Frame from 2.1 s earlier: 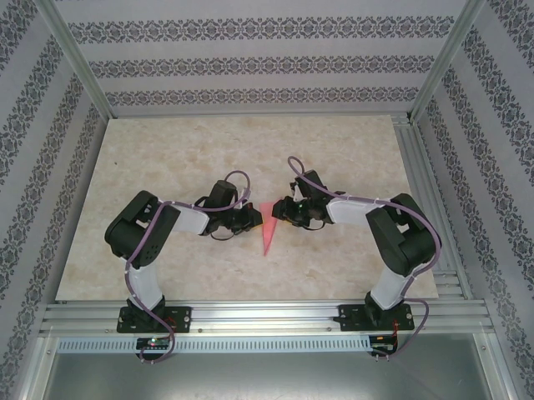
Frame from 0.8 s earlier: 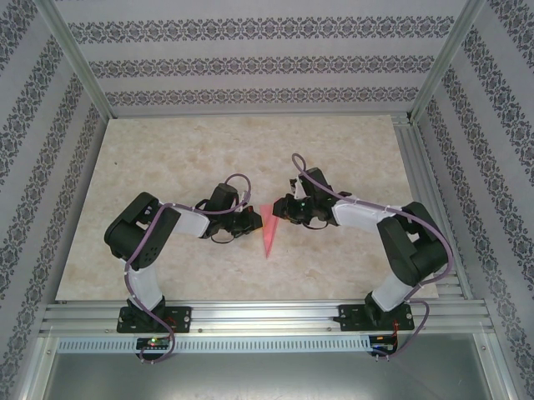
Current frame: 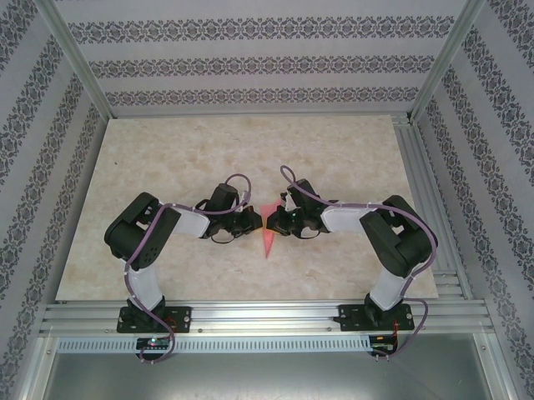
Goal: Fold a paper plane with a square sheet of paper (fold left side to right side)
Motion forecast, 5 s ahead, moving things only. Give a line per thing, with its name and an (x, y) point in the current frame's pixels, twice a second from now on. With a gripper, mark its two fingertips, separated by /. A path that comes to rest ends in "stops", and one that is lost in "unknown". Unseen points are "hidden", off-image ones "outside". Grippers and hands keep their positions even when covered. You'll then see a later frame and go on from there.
robot's left gripper: (263, 226)/(264, 226) (263, 226)/(264, 226) (262, 226)/(263, 226) (250, 228)/(252, 227) (268, 242)/(269, 241) (270, 249)/(271, 249) (271, 251)/(271, 251) (266, 254)/(266, 254) (269, 247)/(270, 246) (270, 253)/(271, 252) (271, 255)/(272, 255)

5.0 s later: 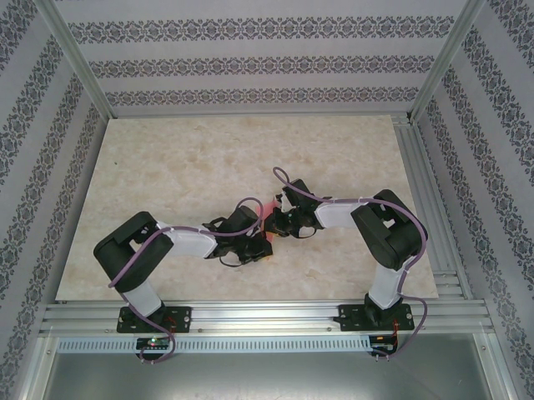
robot's left gripper: (271, 255)/(272, 255) (268, 257)/(268, 257) (274, 240)/(274, 240) (270, 249)/(271, 248) stops
robot's right gripper: (264, 231)/(267, 232) (264, 231)/(267, 232) (264, 231)/(267, 232) (264, 230)/(266, 231) (276, 217)/(278, 217) (267, 234)/(268, 234) (270, 220)/(271, 220) (270, 217)/(271, 217) (272, 210)/(273, 210) (274, 203)/(275, 203) (279, 194)/(280, 195)

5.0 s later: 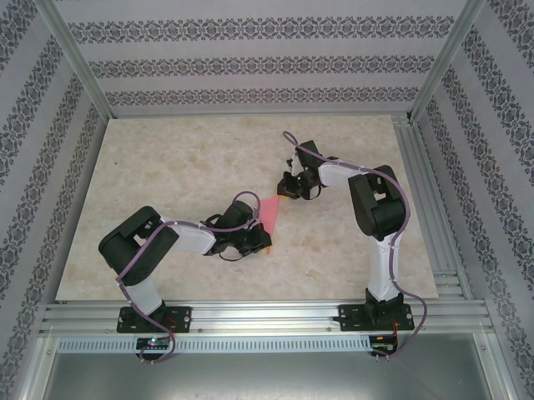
robot's left gripper: (270, 245)/(271, 245) (270, 245)/(271, 245) (271, 246)/(271, 246) (271, 257)/(271, 257) (264, 249)/(269, 248) (208, 217)/(216, 211) (195, 224)/(203, 218) (194, 227)/(204, 220) stops
robot's right gripper: (279, 194)/(280, 194) (281, 188)/(284, 188) (264, 210)/(267, 210) (264, 209)/(267, 210) (264, 200)/(272, 202) (261, 202)/(275, 200) (249, 226)/(259, 222) (261, 228)/(271, 225) (271, 232)/(281, 228) (265, 229)/(277, 226) (263, 230)/(276, 226)

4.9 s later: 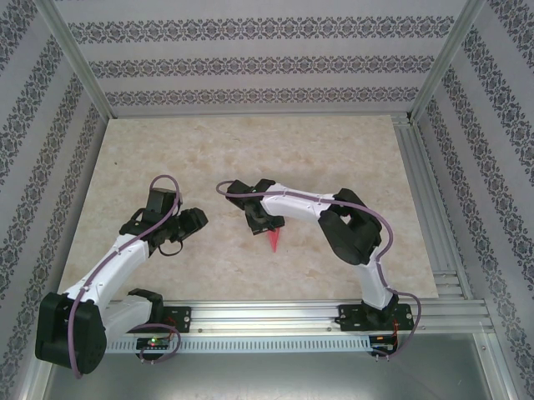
pink paper plane: (272, 220) (272, 220) (273, 219) (293, 209) (292, 212) (292, 213) (295, 211) (297, 198) (299, 178) (300, 158) (300, 159)
robot's left gripper: (194, 228)/(204, 221) (191, 231)/(208, 219) (191, 232)/(209, 219) (190, 233)/(209, 220) (189, 233)/(209, 220) (189, 233)/(210, 220) (189, 234)/(209, 220) (186, 234)/(209, 219) (182, 228)/(206, 214) stops
robot's right gripper: (262, 229)/(275, 225) (265, 230)/(275, 227) (271, 228)/(274, 227) (293, 215)/(293, 215) (292, 220)/(296, 220) (290, 222)/(295, 221) (294, 219)/(297, 219) (298, 219)/(299, 219) (301, 167)/(302, 167) stops

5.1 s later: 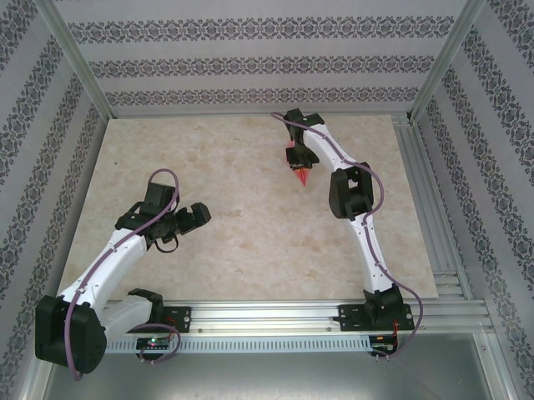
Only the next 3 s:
robot's left gripper: (180, 231)/(205, 217) (181, 231)/(206, 218) (181, 231)/(206, 218) (169, 218)/(195, 204) (131, 194)/(161, 179) (132, 201)/(164, 193) (145, 193)/(175, 189)
robot's right gripper: (299, 170)/(303, 170) (299, 170)/(305, 169) (300, 161)/(306, 161) (306, 148)/(321, 147) (345, 187)/(377, 189) (358, 191)/(388, 197) (350, 176)/(379, 178)

